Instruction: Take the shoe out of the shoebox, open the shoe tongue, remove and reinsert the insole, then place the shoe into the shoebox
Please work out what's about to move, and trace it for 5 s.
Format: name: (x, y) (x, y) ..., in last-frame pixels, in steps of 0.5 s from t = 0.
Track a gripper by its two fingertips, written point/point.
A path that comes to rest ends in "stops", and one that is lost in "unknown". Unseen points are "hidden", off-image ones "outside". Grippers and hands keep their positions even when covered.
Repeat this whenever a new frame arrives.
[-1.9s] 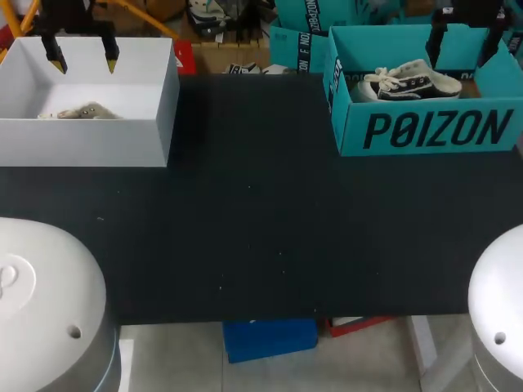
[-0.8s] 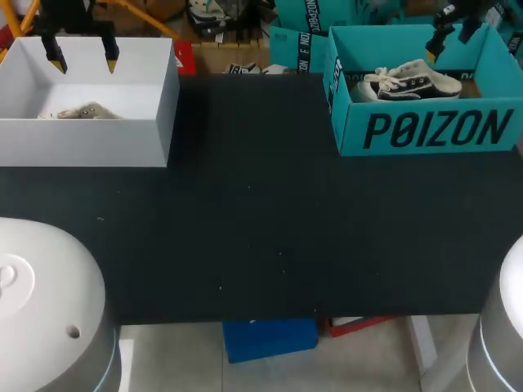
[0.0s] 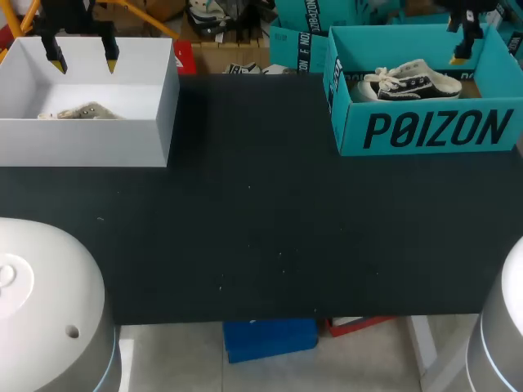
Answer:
black and white canvas shoe: (407, 86) (407, 86) (407, 86) (407, 86) (407, 86) (407, 86) (407, 86) (407, 84) (406, 81) (406, 78) (418, 54)
robot's right gripper: (452, 59)/(450, 30) (460, 61)/(444, 32) (443, 70)/(426, 44) (427, 75)/(419, 61) (421, 78)/(417, 70) (420, 82)/(416, 76) (421, 90)/(418, 85) (417, 96)/(414, 91) (415, 96)/(415, 96) (418, 80)/(418, 79) (431, 55)/(431, 55)

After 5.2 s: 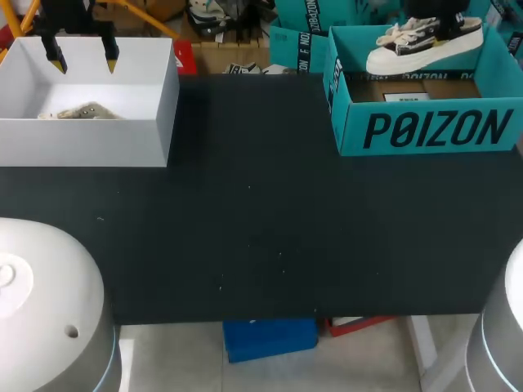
black and white canvas shoe: (423, 45) (417, 12) (373, 11) (327, 35) (294, 64) (288, 72) (288, 72) (282, 84) (267, 114) (260, 157) (247, 189)
robot's right gripper: (436, 41)/(436, 40) (427, 5)/(427, 4) (378, 11)/(378, 10) (329, 35)/(329, 35) (295, 74)/(295, 74) (297, 76)/(297, 76) (298, 76)/(298, 76) (296, 87)/(296, 86) (275, 122)/(275, 122) (268, 163)/(268, 163) (255, 197)/(255, 196)

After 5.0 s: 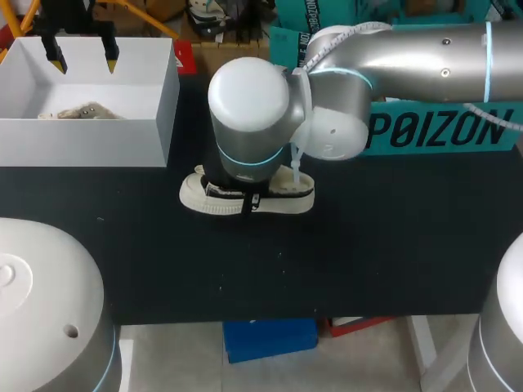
black and white canvas shoe: (247, 189) (247, 195) (247, 200) (247, 206) stops
robot's right gripper: (255, 197)/(255, 196) (255, 211)/(255, 210) (252, 219)/(252, 217) (246, 224)/(254, 194) (256, 216)/(264, 179) (272, 216)/(279, 179) (283, 208)/(293, 172) (286, 209)/(295, 172) (289, 208)/(299, 173) (301, 215)/(309, 181) (297, 226)/(306, 193)

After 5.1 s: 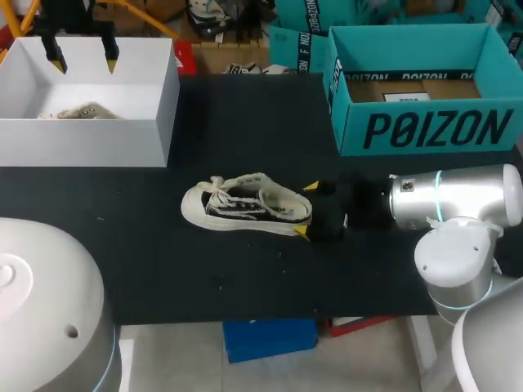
robot's left gripper: (67, 68)/(109, 67) (67, 68)/(109, 67) (67, 68)/(109, 67) (67, 68)/(109, 67) (67, 68)/(109, 67) (66, 68)/(109, 68) (102, 70)/(147, 77) (164, 95)/(207, 108) (206, 115)/(247, 134) (209, 114)/(249, 135) (205, 134)/(248, 142)
robot's right gripper: (296, 228)/(305, 195) (291, 231)/(300, 199) (289, 230)/(296, 198) (289, 226)/(294, 199) (291, 221)/(293, 194) stops

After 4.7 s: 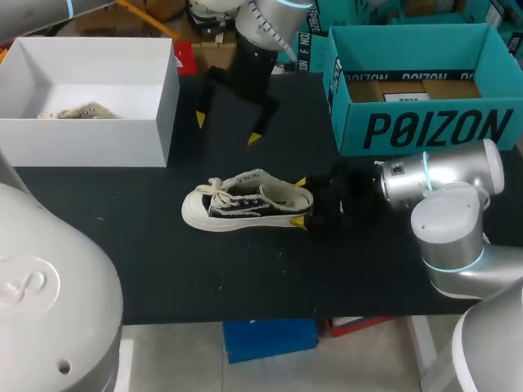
robot's left gripper: (205, 121)/(247, 136) (218, 143)/(260, 152) (247, 166)/(287, 172) (242, 179)/(280, 187) (242, 184)/(279, 194) (254, 189)/(264, 193) (259, 186)/(260, 186) (255, 177)/(256, 177) (242, 170)/(242, 170) (226, 166)/(227, 166) (218, 171)/(219, 171)

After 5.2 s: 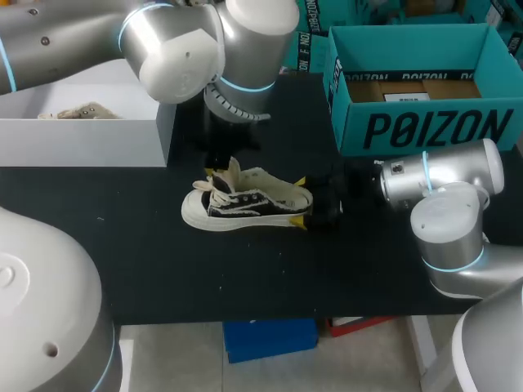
robot's left gripper: (213, 169)/(214, 169) (204, 179)/(205, 179) (200, 187)/(201, 187) (195, 189)/(203, 189) (183, 170)/(222, 173) (201, 146)/(241, 160) (220, 122)/(249, 147) (242, 114)/(253, 142) (250, 119)/(247, 137) (249, 127)/(249, 128) (268, 143)/(268, 143)

